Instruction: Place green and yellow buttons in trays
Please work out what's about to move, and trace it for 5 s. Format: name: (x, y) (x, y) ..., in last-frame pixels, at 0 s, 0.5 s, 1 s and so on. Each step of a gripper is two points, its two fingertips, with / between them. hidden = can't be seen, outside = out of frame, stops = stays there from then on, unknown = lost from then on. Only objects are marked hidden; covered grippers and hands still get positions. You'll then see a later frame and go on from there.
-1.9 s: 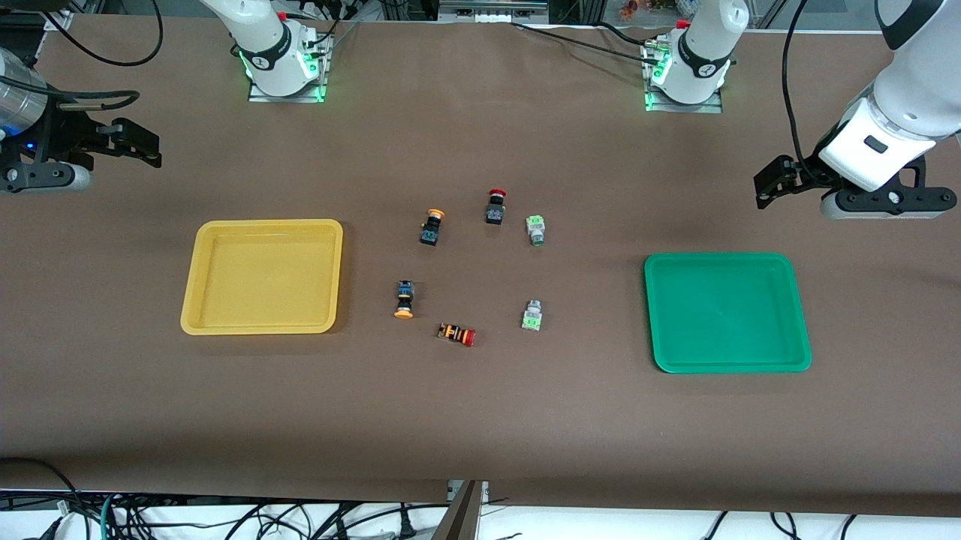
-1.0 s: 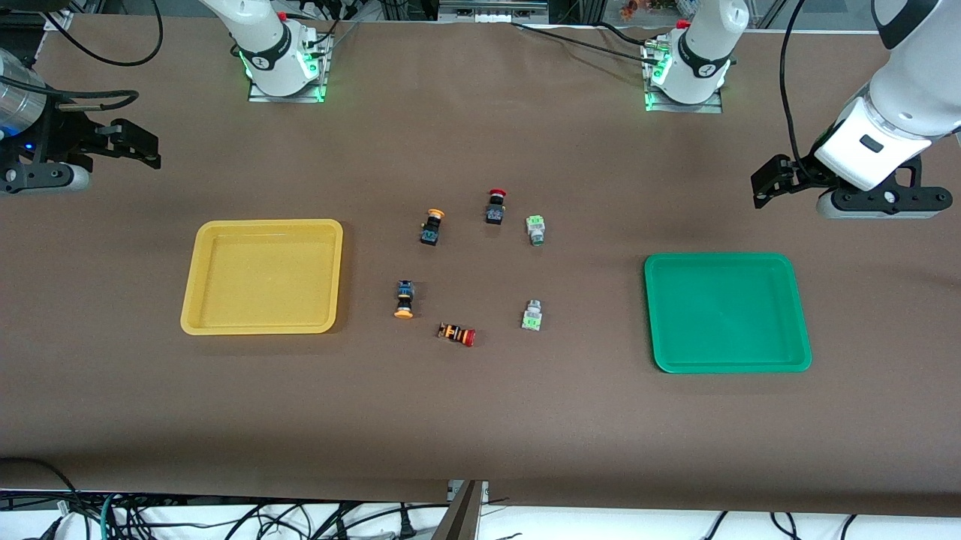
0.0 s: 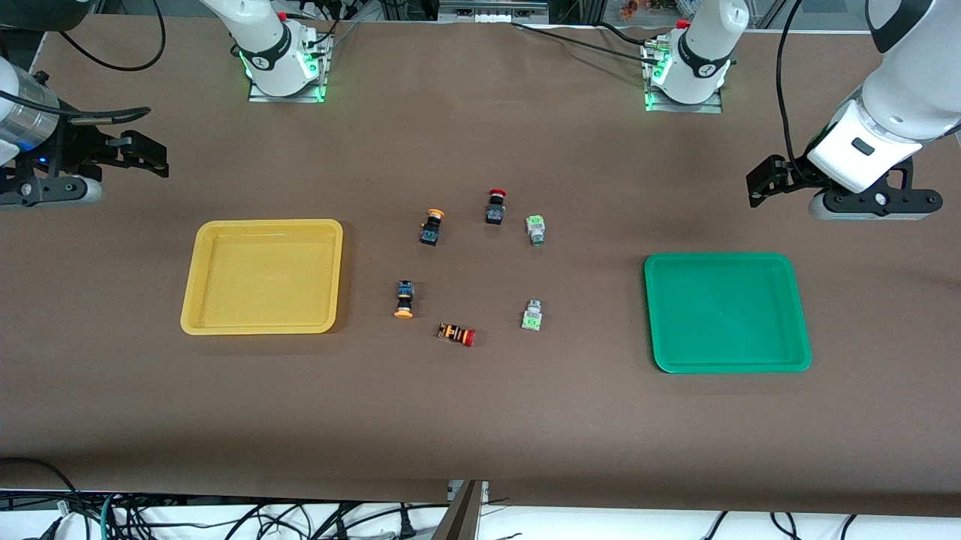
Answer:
yellow-capped black button: (404, 299) (404, 299) (404, 299) (404, 299) (404, 299) (396, 299) (342, 301) (252, 288) (236, 268) hidden hidden
green and white button: (532, 315) (532, 315) (532, 315) (532, 315) (532, 315) hidden hidden hidden hidden hidden (680, 318)
robot's left gripper: (753, 201)/(812, 202) (716, 211)/(770, 213) (641, 279)/(688, 287) (567, 311)/(609, 324) (532, 315)/(570, 329) (518, 308)/(555, 321) (522, 318)/(545, 325) (532, 320)/(550, 325) (643, 319)/(662, 328) (685, 320)/(701, 329) (674, 312)/(708, 330)
robot's right gripper: (103, 175)/(163, 171) (124, 194)/(181, 190) (255, 253)/(304, 253) (356, 281)/(397, 285) (382, 289)/(420, 293) (397, 292)/(410, 294) (334, 293)/(349, 292) (233, 281)/(249, 280) (226, 261)/(240, 260) (223, 268)/(253, 266) (273, 270)/(316, 266)

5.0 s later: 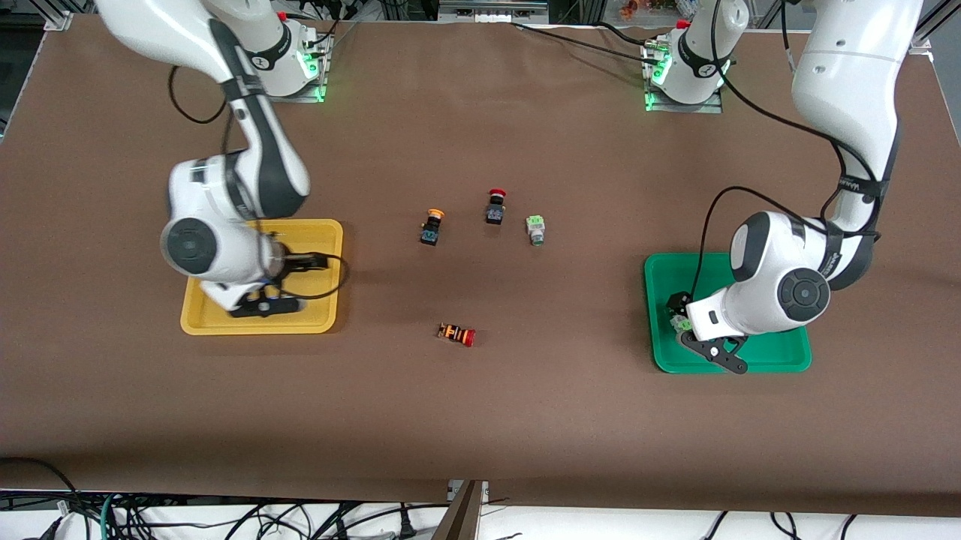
yellow-capped black button: (431, 226) (431, 227) (423, 234) (415, 241) (405, 248) (356, 259) (308, 271) (297, 273) stops
green and white button: (536, 229) (536, 229) hidden hidden hidden hidden hidden hidden hidden (700, 301) (700, 301)
robot's left gripper: (673, 311)/(708, 330) (594, 271)/(636, 276) (527, 237)/(564, 233) (523, 228)/(560, 224) (518, 227)/(546, 224) (533, 228)/(550, 226) (609, 255)/(628, 254) (685, 281)/(704, 284) (691, 293)/(711, 298) (696, 291)/(739, 302) (731, 255)/(788, 263)
robot's right gripper: (276, 269)/(319, 266) (379, 246)/(418, 251) (410, 234)/(447, 241) (425, 232)/(443, 235) (389, 255)/(406, 256) (292, 282)/(310, 280) (287, 280)/(307, 277) (254, 287)/(295, 282) (213, 271)/(260, 266) (157, 199)/(213, 201) (101, 138)/(162, 141)

